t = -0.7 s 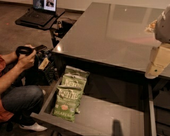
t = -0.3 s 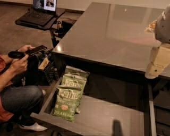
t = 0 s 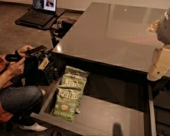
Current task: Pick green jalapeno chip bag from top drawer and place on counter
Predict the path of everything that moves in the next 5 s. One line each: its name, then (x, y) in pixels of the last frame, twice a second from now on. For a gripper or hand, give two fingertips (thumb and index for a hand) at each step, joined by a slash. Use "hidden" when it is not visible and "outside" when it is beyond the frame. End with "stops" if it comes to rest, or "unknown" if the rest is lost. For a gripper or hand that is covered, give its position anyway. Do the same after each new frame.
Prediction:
robot gripper: (152, 80)/(147, 32) (151, 92)/(146, 38) (150, 100)/(142, 43) (145, 111)/(134, 51) (134, 135)/(122, 64) (127, 132)/(117, 66) (119, 129)/(112, 67) (103, 124)/(99, 70) (97, 122)/(95, 71) (90, 119)/(90, 74) (83, 115)/(84, 76)
hand on the left: (24, 58)/(23, 62) (29, 58)/(26, 61) (31, 56)/(29, 60) (30, 55)/(28, 59) (22, 57)/(19, 61) (33, 59)/(30, 62) (44, 61)/(41, 64) (24, 63)/(21, 67) (32, 66)/(29, 69) (35, 65)/(32, 69) (29, 63)/(27, 67)

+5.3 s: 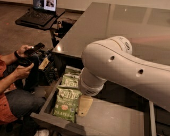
green jalapeno chip bag: (67, 103) (67, 103) (67, 103) (67, 103) (67, 103) (67, 104) (68, 104) (68, 104) (69, 103) (71, 100) (70, 98)
robot gripper: (81, 116)/(83, 77) (76, 116)/(78, 80) (74, 115)/(76, 81) (72, 114)/(74, 82) (71, 114)/(73, 83) (71, 112)/(73, 89) (72, 104)/(73, 97) (72, 102)/(73, 98) (73, 101)/(74, 97) (76, 99)/(77, 94) (76, 97)/(77, 92)
hand on the left: (33, 63)/(30, 67) (36, 65)/(33, 69) (39, 67)/(36, 70) (41, 69)/(37, 72) (40, 71)/(36, 74) (36, 69)/(34, 72) (33, 68)/(33, 71) (26, 62)/(26, 65) (20, 58)/(21, 62) (12, 53)/(14, 57) (5, 48)/(8, 51)

